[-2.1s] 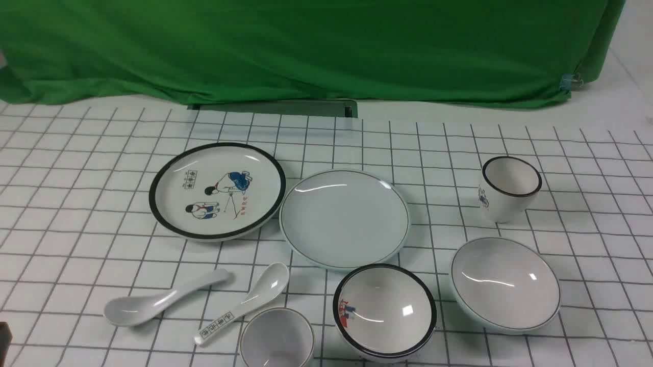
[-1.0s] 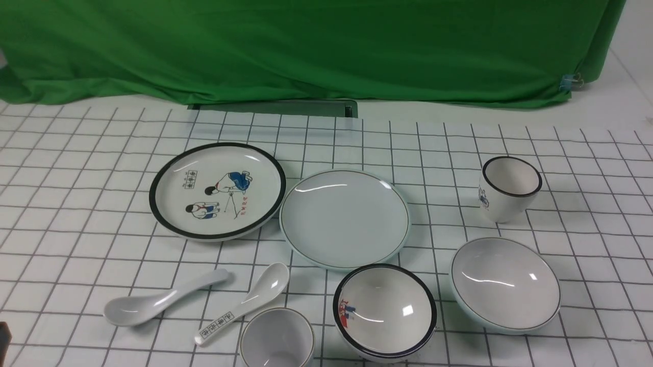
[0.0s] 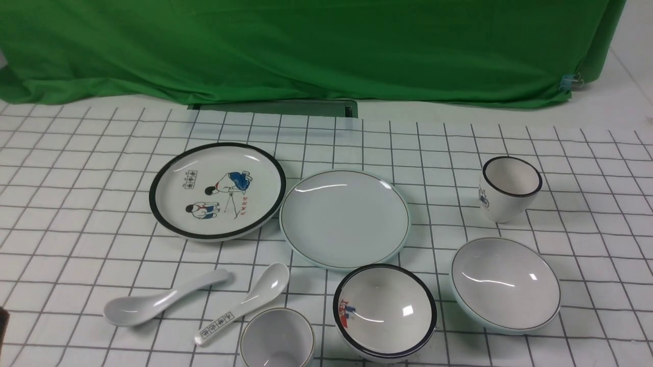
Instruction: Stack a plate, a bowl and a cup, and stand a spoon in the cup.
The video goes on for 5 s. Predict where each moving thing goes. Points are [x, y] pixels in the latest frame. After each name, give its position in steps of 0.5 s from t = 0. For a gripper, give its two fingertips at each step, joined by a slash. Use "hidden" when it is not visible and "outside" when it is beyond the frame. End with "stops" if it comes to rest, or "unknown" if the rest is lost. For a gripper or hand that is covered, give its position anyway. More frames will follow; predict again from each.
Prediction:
pale blue bowl: [505, 285] [505, 285] [505, 285] [505, 285] [505, 285] [505, 285] [450, 240] [373, 188] [349, 204] stops
pale blue cup: [276, 343] [276, 343] [276, 343] [276, 343] [276, 343] [276, 343] [276, 343] [276, 343] [276, 343] [273, 343] [263, 344]
robot's left gripper: outside outside outside [45, 289]/[46, 289] [210, 248]/[211, 248] [255, 259]/[256, 260] [246, 205]/[246, 205] [204, 192]/[204, 192] [209, 187]/[210, 188] [239, 246]/[278, 270] [247, 322]/[271, 336]
robot's right gripper: outside outside outside [618, 285]/[619, 285] [540, 286]/[569, 276] [515, 294]/[543, 288] [494, 226]/[499, 224] [384, 166]/[389, 165] [370, 191]/[384, 189] [424, 146]/[453, 129] [500, 99]/[534, 74]

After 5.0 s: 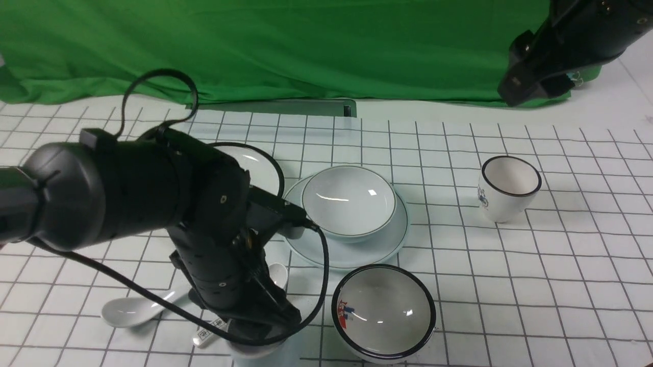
pale blue cup: [263, 344] [296, 286] [328, 229] [348, 193] stops
plain pale blue spoon: [163, 300] [163, 300] [163, 300] [163, 300] [163, 300] [163, 300] [163, 300] [175, 275] [330, 123] [353, 122] [353, 148]
robot's left gripper: [247, 322]/[271, 336] [283, 254]/[285, 255] [331, 171]/[333, 172] [322, 178]/[340, 186] [221, 167]/[260, 191] [202, 255]/[233, 281] [184, 281]/[206, 295] [207, 257]/[215, 260] [335, 98]/[344, 100] [352, 101]/[360, 102] [346, 119]/[368, 124]
robot's right gripper: [500, 99]/[534, 74] [500, 98]/[534, 73] [504, 97]/[531, 77] [503, 92]/[528, 72] [503, 92]/[528, 72] [500, 89]/[525, 69] [497, 93]/[521, 73] [494, 101]/[517, 81] [554, 62]/[582, 37] [562, 49]/[592, 24] [559, 44]/[589, 18]

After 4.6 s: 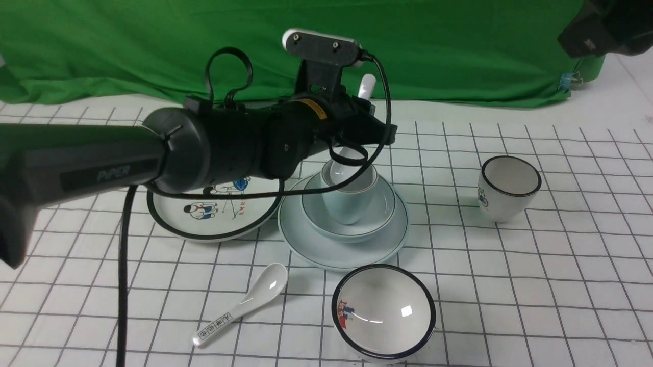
plain pale blue spoon: [352, 135] [354, 153] [355, 163] stops
robot's left gripper: [351, 111]/[361, 113] [336, 88]/[365, 97] [182, 140]/[183, 141] [65, 276]/[65, 276] [53, 273]/[54, 273] [53, 273]/[54, 273] [53, 273]/[54, 273] [53, 273]/[54, 273] [53, 273]/[54, 273] [53, 273]/[54, 273] [54, 240]/[55, 241]
robot's right gripper: [561, 48]/[591, 23] [561, 48]/[591, 23] outside outside outside outside outside outside outside stops

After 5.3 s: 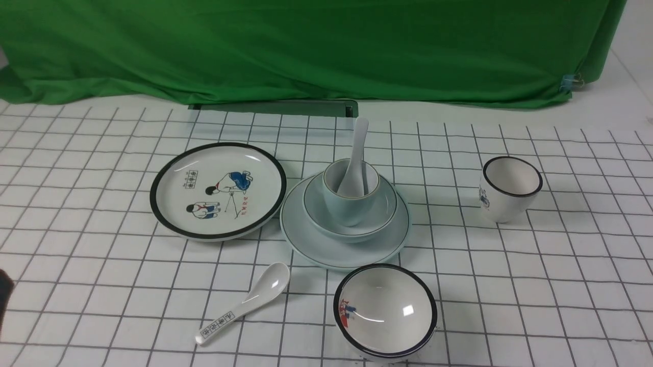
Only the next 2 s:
robot's left gripper: outside [15, 336]/[16, 336] stops

